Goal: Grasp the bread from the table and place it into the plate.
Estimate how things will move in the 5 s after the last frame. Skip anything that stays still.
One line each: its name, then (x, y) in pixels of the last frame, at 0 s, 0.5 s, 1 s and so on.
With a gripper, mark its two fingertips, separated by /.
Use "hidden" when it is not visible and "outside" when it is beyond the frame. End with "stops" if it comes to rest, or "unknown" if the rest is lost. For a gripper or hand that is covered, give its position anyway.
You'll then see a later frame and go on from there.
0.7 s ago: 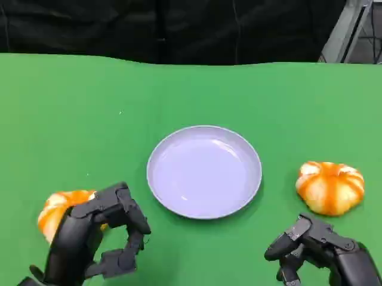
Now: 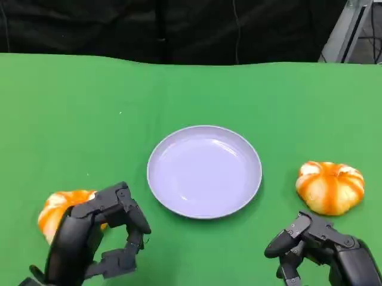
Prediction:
orange striped bread: (74, 217) (74, 217) (74, 217) (74, 217) (74, 215) (79, 211) (103, 198) (132, 179) (159, 175) (186, 172) (209, 171)
left gripper: (135, 231)/(149, 232) (139, 237)/(144, 202) (142, 243)/(138, 171) (108, 248)/(115, 177) (93, 239)/(91, 188) (93, 232)/(84, 197) (124, 213)/(115, 180) (154, 193)/(149, 158) (179, 191)/(177, 155) (203, 189)/(205, 152) (221, 191)/(228, 149)
right gripper: (284, 258)/(266, 255) (280, 260)/(262, 257) (275, 262)/(257, 259) (271, 262)/(252, 259) (271, 260)/(252, 258) (272, 259)/(253, 256) (271, 257)/(252, 255) (271, 257)/(252, 255) stops

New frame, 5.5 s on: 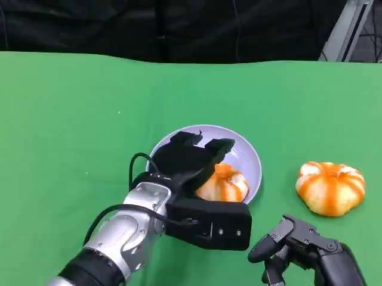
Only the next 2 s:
left gripper: (207, 209)/(232, 142) (182, 192)/(215, 122) (160, 205)/(188, 160) (139, 218)/(161, 198) (126, 226)/(145, 220)
right gripper: (269, 262)/(249, 259) (270, 260)/(251, 258) (273, 260)/(254, 258) (275, 260)/(256, 258) (276, 260)/(257, 257)

